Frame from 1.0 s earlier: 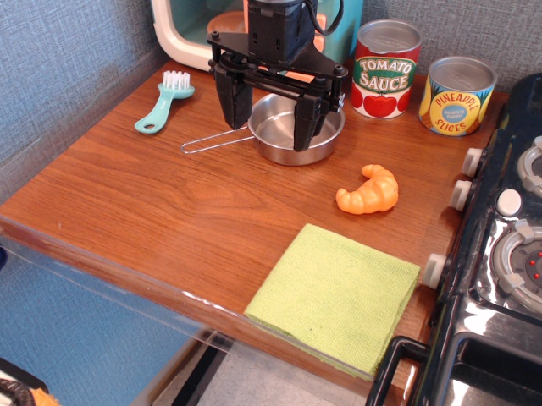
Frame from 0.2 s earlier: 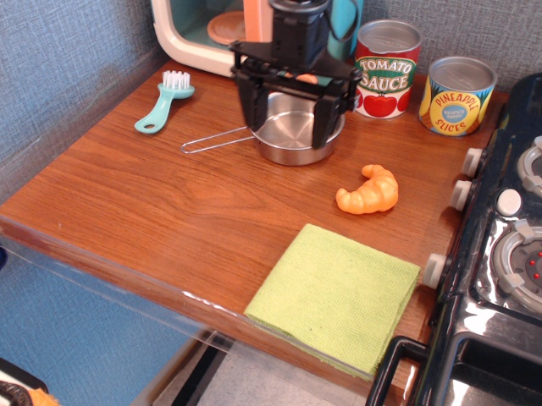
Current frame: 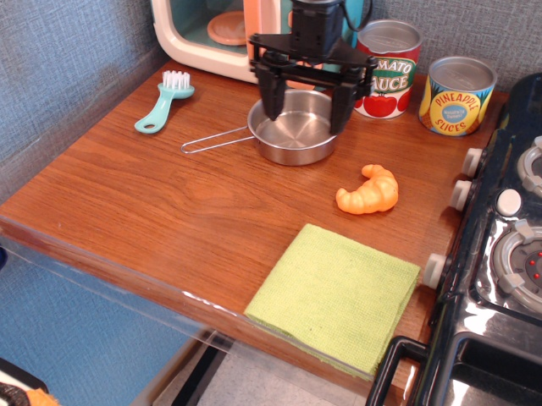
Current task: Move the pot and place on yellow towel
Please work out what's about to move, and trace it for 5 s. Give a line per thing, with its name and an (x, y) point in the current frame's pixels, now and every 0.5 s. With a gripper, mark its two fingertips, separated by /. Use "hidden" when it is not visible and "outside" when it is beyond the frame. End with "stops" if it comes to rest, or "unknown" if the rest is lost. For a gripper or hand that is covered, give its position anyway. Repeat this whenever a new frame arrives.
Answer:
small steel pot with wire handle: (292, 128) (292, 128) (292, 127) (277, 128) (246, 120) (240, 124) (280, 176) (314, 232) (298, 264) (306, 270) (318, 276)
black robot gripper: (273, 118)/(336, 134) (287, 135)/(346, 143) (296, 145)/(350, 152) (306, 143)/(331, 153) (287, 133)/(304, 140) (283, 144)/(299, 151) (317, 210)/(332, 221) (345, 277)/(358, 291) (325, 310)/(335, 326) (328, 314)/(341, 331) (318, 299)/(350, 347)

